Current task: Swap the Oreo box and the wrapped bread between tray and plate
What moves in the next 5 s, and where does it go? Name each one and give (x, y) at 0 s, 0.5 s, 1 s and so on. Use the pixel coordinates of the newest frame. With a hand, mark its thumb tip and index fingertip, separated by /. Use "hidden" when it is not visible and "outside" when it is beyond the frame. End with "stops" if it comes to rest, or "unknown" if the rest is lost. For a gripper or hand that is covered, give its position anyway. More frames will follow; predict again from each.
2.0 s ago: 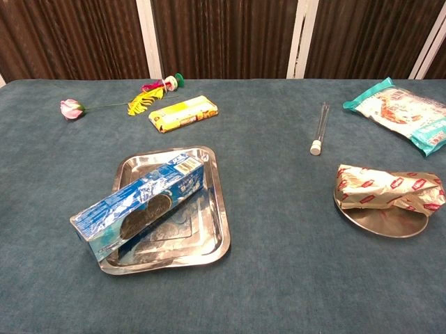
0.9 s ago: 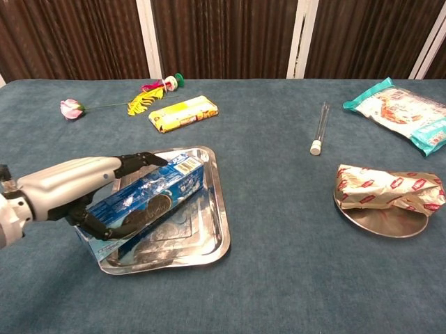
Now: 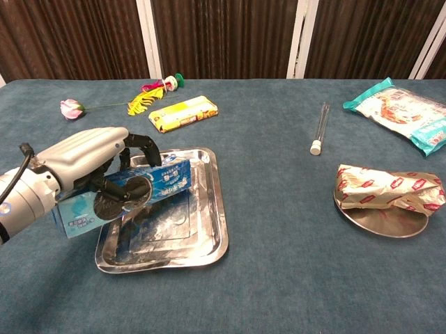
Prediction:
blue Oreo box: (122, 194) (167, 134) (226, 127) (260, 140) (270, 148) stops
gold and red wrapped bread: (390, 190) (390, 190) (390, 190) (390, 190) (390, 190) (390, 190) (395, 195) (383, 203) (336, 206) (311, 230) (311, 230)
left robot hand: (147, 190)/(158, 166) (187, 132)/(197, 112) (245, 127)/(256, 108) (273, 131)/(290, 98) (258, 121)/(281, 66) (163, 123)/(190, 60) (40, 131)/(66, 66) (21, 127)/(46, 63) (19, 128)/(43, 65) (8, 123)/(31, 61) (8, 127)/(33, 66)
right robot hand: outside outside outside outside outside outside (407, 211)/(375, 155) (359, 203)/(351, 179) (314, 207)/(304, 179) (335, 206)/(291, 122) (307, 138)/(286, 77)

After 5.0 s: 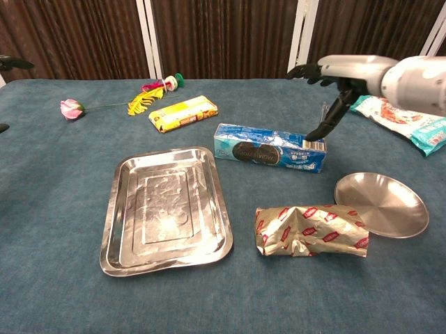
blue Oreo box: (270, 148) (273, 142) (279, 129) (375, 150) (393, 176) (387, 184) (387, 184) (388, 183) (392, 181) stops
gold and red wrapped bread: (311, 230) (311, 230) (311, 230) (311, 230) (311, 230) (311, 230) (311, 230) (315, 231) (329, 231) (329, 226) (309, 202)
left robot hand: (8, 127)/(33, 66) (1, 130)/(25, 72) (0, 138)/(22, 79) (7, 160)/(48, 100) (21, 186)/(71, 123) (60, 216)/(115, 145) (176, 254)/(232, 184) (265, 250)/(308, 187) (284, 244)/(316, 192) (287, 230)/(307, 197) (268, 202)/(282, 177)
right robot hand: (307, 138)/(286, 77) (277, 154)/(265, 108) (276, 136)/(272, 106) (381, 161)/(375, 130) (406, 188)/(391, 146) (432, 202)/(394, 118) outside outside outside outside outside

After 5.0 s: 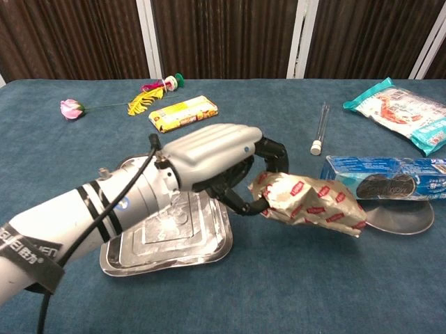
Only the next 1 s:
gold and red wrapped bread: (309, 202) (200, 158) (176, 182)
rectangular metal tray: (167, 212) (167, 212) (176, 212)
left robot hand: (268, 202)/(282, 177) (160, 164)/(171, 138) (132, 186)/(157, 128)

